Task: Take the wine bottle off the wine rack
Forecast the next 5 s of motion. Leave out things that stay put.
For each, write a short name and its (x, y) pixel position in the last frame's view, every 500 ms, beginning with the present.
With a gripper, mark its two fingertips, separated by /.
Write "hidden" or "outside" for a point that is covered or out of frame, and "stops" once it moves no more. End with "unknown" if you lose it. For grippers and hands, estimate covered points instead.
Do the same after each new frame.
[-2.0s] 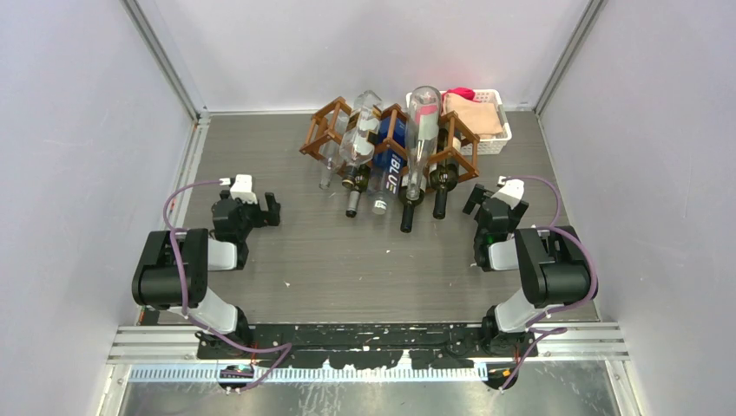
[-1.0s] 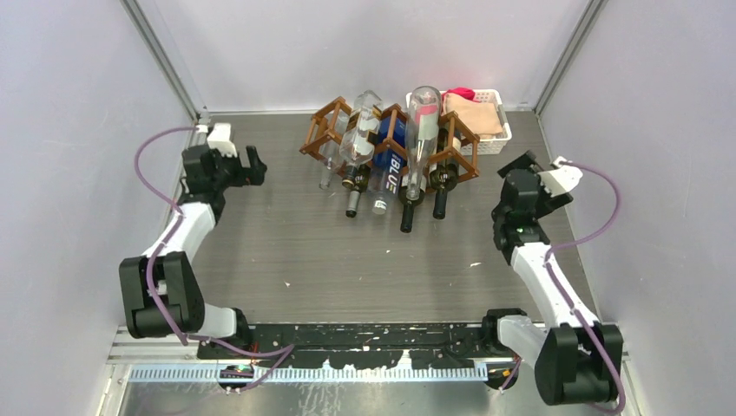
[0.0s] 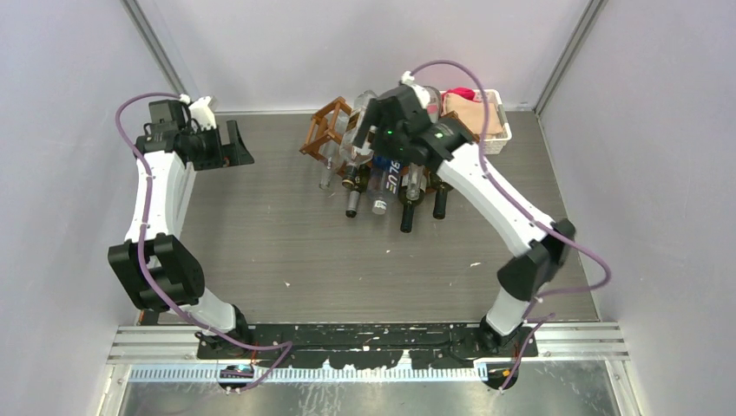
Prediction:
clear square bottle with black cap: (360, 136) (360, 135) (359, 135) (360, 132) (365, 135) (369, 146) (361, 167) (333, 196) (315, 210) (309, 213) (284, 200)
robot's left gripper: (224, 164)/(252, 159) (230, 163)/(256, 159) (239, 161)/(264, 160) (251, 157)/(277, 159) (270, 147)/(294, 161) (285, 147)/(304, 174) (309, 167)/(317, 209) (320, 180)/(326, 223) (319, 200)/(321, 237) (317, 206)/(320, 235) (293, 187)/(305, 210)
robot's right gripper: (358, 141)/(388, 153) (343, 160)/(365, 167) (343, 164)/(360, 170) (345, 162)/(356, 167) (363, 154)/(376, 158) (374, 158)/(387, 162) (370, 178)/(383, 180) (340, 211)/(352, 211) (322, 224)/(334, 222) (312, 221)/(342, 218) (340, 172)/(376, 176)

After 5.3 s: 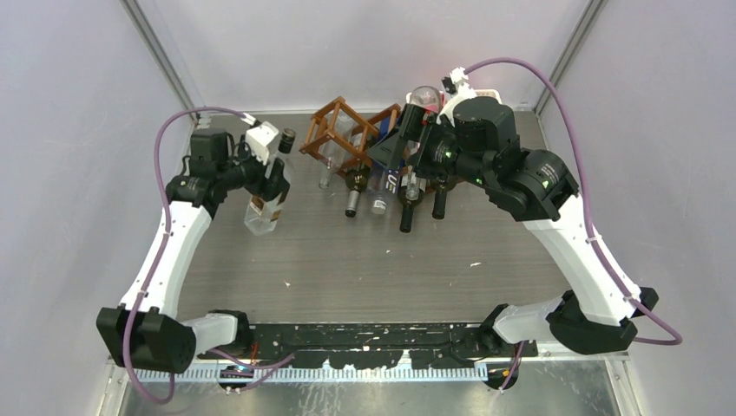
clear square bottle with black cap: (269, 191) (274, 152) (285, 127) (291, 116) (295, 113) stops
robot's left gripper: (270, 168)/(288, 183) (265, 128)/(286, 136) (274, 104)/(294, 109) (279, 100)/(298, 104) (284, 95)/(303, 99) (284, 100)/(310, 107) (265, 94)/(295, 105) (217, 89)/(250, 96) (219, 99)/(249, 103) (254, 126)/(279, 132) (273, 143)/(297, 157)
robot's right gripper: (371, 151)/(406, 159) (379, 151)/(416, 160) (401, 128)/(435, 142) (408, 124)/(440, 141) (409, 124)/(440, 142) (409, 130)/(440, 147) (405, 139)/(438, 155) (403, 168)/(434, 183) (400, 166)/(422, 177) (399, 172)/(413, 179) (402, 177)/(417, 184)

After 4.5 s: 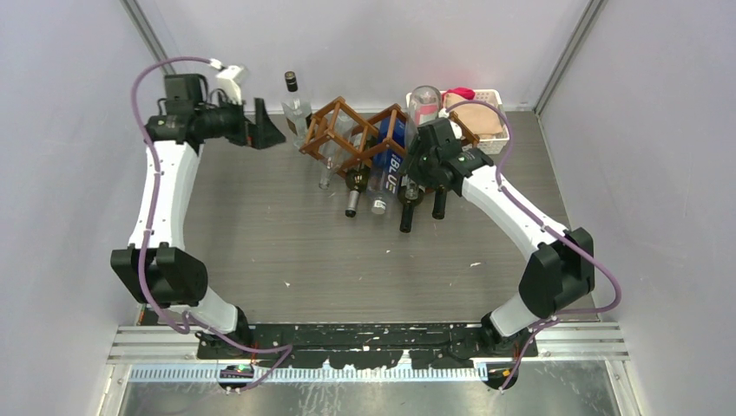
large clear round bottle: (421, 136) (426, 140) (429, 135) (404, 136) (352, 161) (302, 193) (274, 208) (272, 206) (278, 212) (281, 214) (263, 188)
robot's left gripper: (260, 131)/(284, 137) (274, 144)/(297, 158) (287, 155)/(306, 173) (289, 154)/(307, 179) (286, 160)/(296, 205) (300, 195)/(302, 232) (306, 203)/(305, 234) (305, 204)/(305, 228) (305, 209)/(306, 232) (299, 196)/(305, 220) (273, 154)/(288, 174)
robot's right gripper: (399, 172)/(413, 179) (402, 178)/(417, 185) (408, 168)/(422, 175) (396, 172)/(409, 180) (333, 215)/(348, 216) (308, 239)/(323, 238) (285, 251)/(299, 250) (279, 249)/(293, 249) (283, 248)/(299, 248) (288, 220)/(317, 221) (321, 186)/(350, 191)

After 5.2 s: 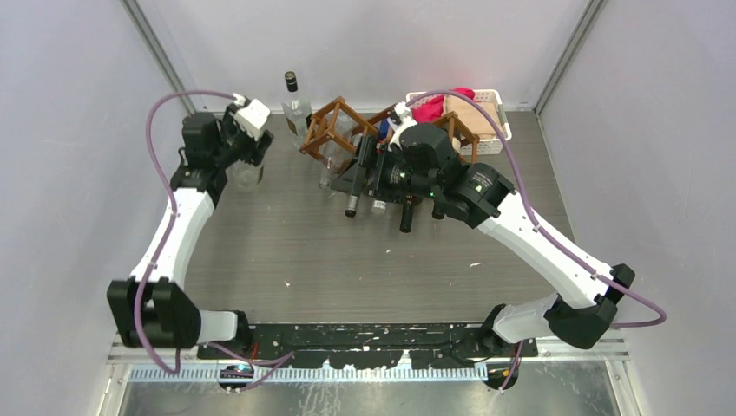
large clear round bottle: (246, 164) (245, 134) (257, 131) (263, 124) stops
small clear glass bottle: (333, 153) (333, 153) (333, 153) (333, 153) (333, 153) (333, 153) (333, 153) (334, 154) (335, 156) (338, 160) (340, 169)
robot's left gripper: (250, 125)/(270, 140) (238, 101)/(257, 104) (247, 83)/(257, 84) (252, 73)/(262, 75) (244, 62)/(275, 70) (205, 65)/(241, 74) (207, 95)/(241, 106) (225, 124)/(253, 136) (247, 142)/(269, 154) (280, 164)/(297, 178) (292, 169)/(305, 180)
robot's right gripper: (333, 185)/(363, 190) (347, 178)/(377, 185) (351, 178)/(382, 185) (348, 179)/(379, 186) (338, 183)/(370, 188) (321, 177)/(351, 182) (319, 174)/(341, 179) (321, 172)/(334, 176) (329, 170)/(340, 174) (335, 172)/(345, 177) (334, 191)/(346, 195)

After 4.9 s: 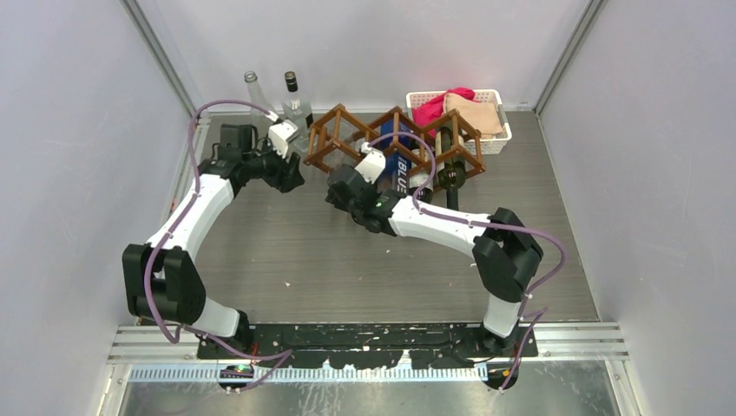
small clear glass bottle: (339, 168) (342, 181) (348, 194) (351, 212) (314, 226) (296, 231) (287, 227) (274, 210) (259, 173) (270, 137) (289, 141)
robot's left gripper: (291, 169)/(304, 180) (295, 169)/(307, 179) (287, 172)/(303, 197) (290, 188)/(300, 222) (300, 204)/(304, 244) (303, 216)/(302, 254) (302, 224)/(302, 247) (294, 195)/(300, 215) (263, 142)/(278, 153) (267, 116)/(281, 122) (287, 116)/(300, 123)
robot's right gripper: (334, 189)/(345, 193) (341, 204)/(353, 208) (352, 211)/(364, 214) (353, 227)/(366, 229) (315, 238)/(327, 237) (299, 248)/(310, 246) (290, 245)/(314, 240) (317, 215)/(349, 216) (361, 185)/(393, 194) (379, 184)/(411, 195) (384, 181)/(415, 194)

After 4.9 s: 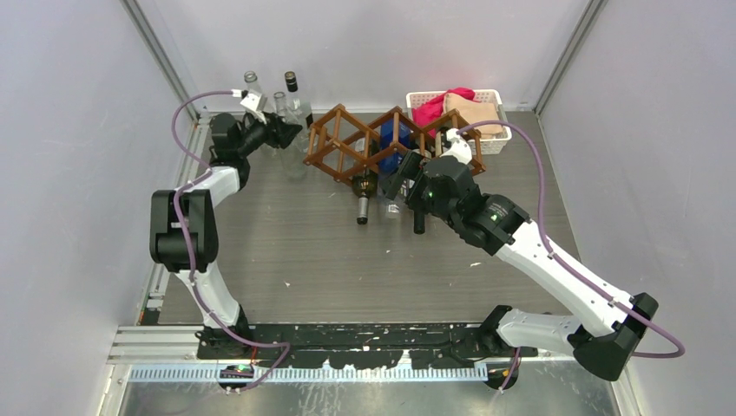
blue square bottle: (394, 168) (394, 168) (394, 168) (394, 168) (394, 168) (394, 168) (394, 168) (394, 168) (396, 174) (398, 195) (400, 213)
robot's left gripper: (285, 118)/(299, 124) (287, 114)/(301, 123) (289, 125)/(302, 134) (283, 126)/(306, 142) (263, 113)/(289, 133) (233, 115)/(262, 132) (237, 131)/(264, 146) (239, 135)/(266, 150) (270, 170)/(289, 186) (292, 187)/(307, 204) (295, 185)/(307, 200)
robot's right gripper: (383, 182)/(415, 194) (385, 179)/(416, 193) (386, 179)/(417, 193) (389, 180)/(420, 195) (392, 182)/(424, 196) (383, 177)/(414, 188) (382, 181)/(408, 192) (382, 178)/(402, 188) (386, 188)/(405, 197) (389, 207)/(408, 216) (398, 228)/(417, 237)

